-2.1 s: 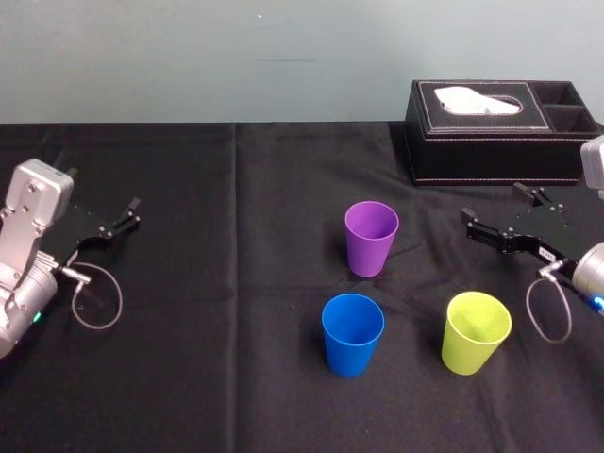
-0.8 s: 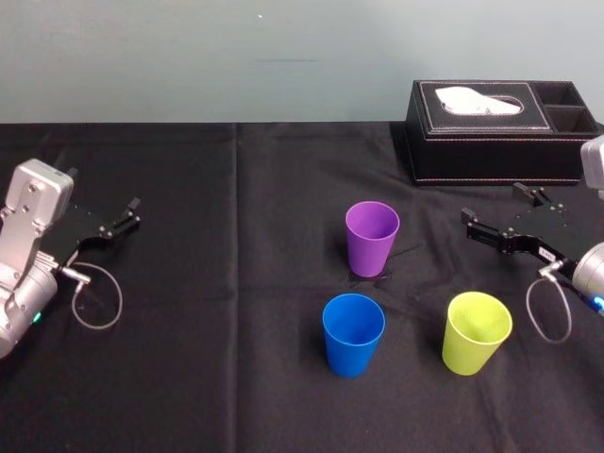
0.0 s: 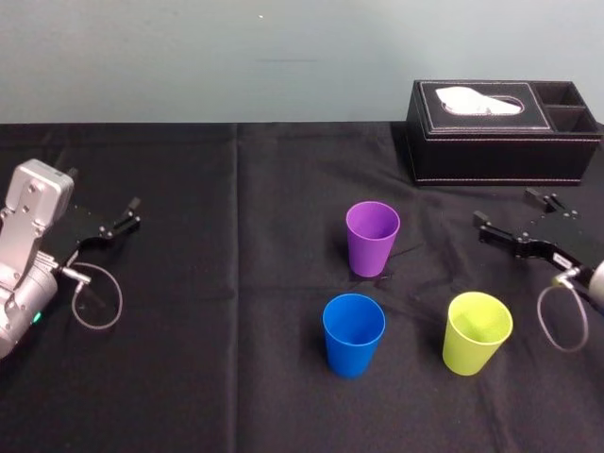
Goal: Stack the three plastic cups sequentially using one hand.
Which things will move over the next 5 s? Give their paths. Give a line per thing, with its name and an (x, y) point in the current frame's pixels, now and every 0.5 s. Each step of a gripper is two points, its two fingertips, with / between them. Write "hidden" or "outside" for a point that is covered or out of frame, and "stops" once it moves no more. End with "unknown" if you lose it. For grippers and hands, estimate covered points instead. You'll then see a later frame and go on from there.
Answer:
lime green plastic cup: (475, 331) (475, 331) (475, 331) (475, 331) (475, 331) (475, 331) (475, 331) (475, 330) (475, 330) (491, 300) (465, 242)
robot's right gripper: (476, 213)/(523, 194) (515, 237)/(560, 217) (514, 309)/(555, 274) (499, 350)/(537, 309) (479, 364)/(514, 321) (461, 347)/(495, 307) (452, 342)/(487, 302) (456, 336)/(483, 305) (457, 335)/(483, 305) (476, 304)/(505, 277) (447, 239)/(476, 210)

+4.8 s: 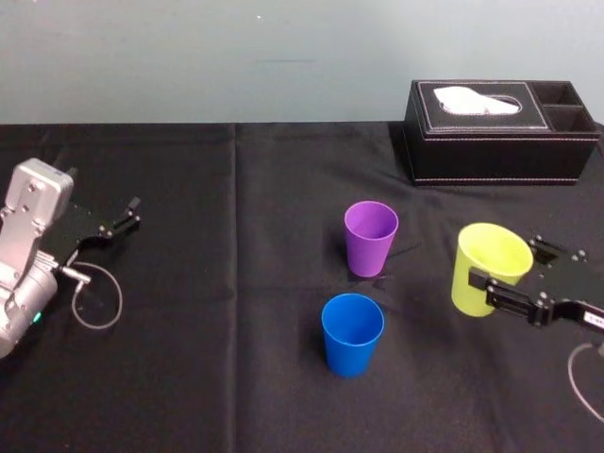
lime green plastic cup: (488, 267) (431, 205) (391, 187) (376, 195) (372, 209) (371, 222) (371, 230) stops
robot's right gripper: (469, 269)/(498, 241) (410, 204)/(439, 177) (372, 187)/(401, 162) (357, 196)/(384, 172) (354, 208)/(381, 184) (352, 209)/(384, 181) (350, 212)/(387, 179) (367, 222)/(402, 188) (403, 307)/(433, 260) (380, 360)/(404, 306) (361, 357)/(384, 304)

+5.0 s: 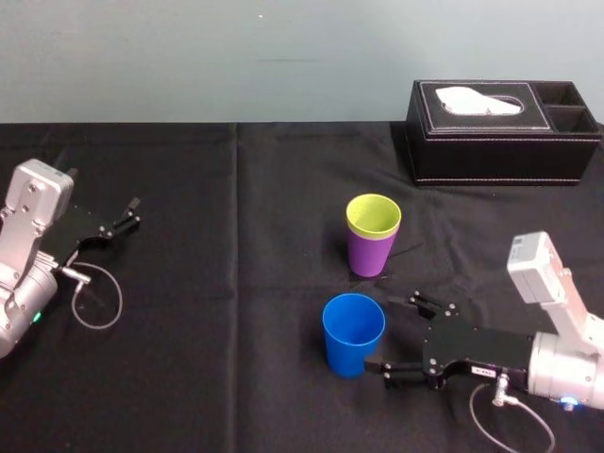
blue plastic cup: (352, 333) (352, 333) (352, 333) (351, 333) (363, 310) (384, 257) (393, 205) (386, 188) (379, 188) (378, 191) (372, 225)
robot's right gripper: (361, 357)/(384, 304) (338, 353)/(359, 301) (337, 350)/(356, 303) (339, 345)/(355, 307) (344, 334)/(361, 296) (373, 262)/(397, 227) (379, 207)/(405, 176) (371, 192)/(396, 163) (362, 193)/(387, 165) (361, 198)/(386, 171) (358, 203)/(391, 165)

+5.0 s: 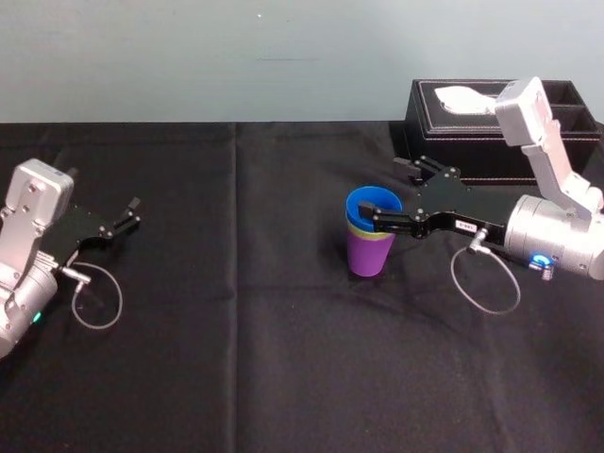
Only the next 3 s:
robot's right gripper: (358, 203)/(391, 165) (358, 202)/(392, 165) (362, 196)/(397, 157) (410, 182)/(450, 144) (461, 194)/(507, 164) (469, 216)/(515, 192) (469, 214)/(515, 190)

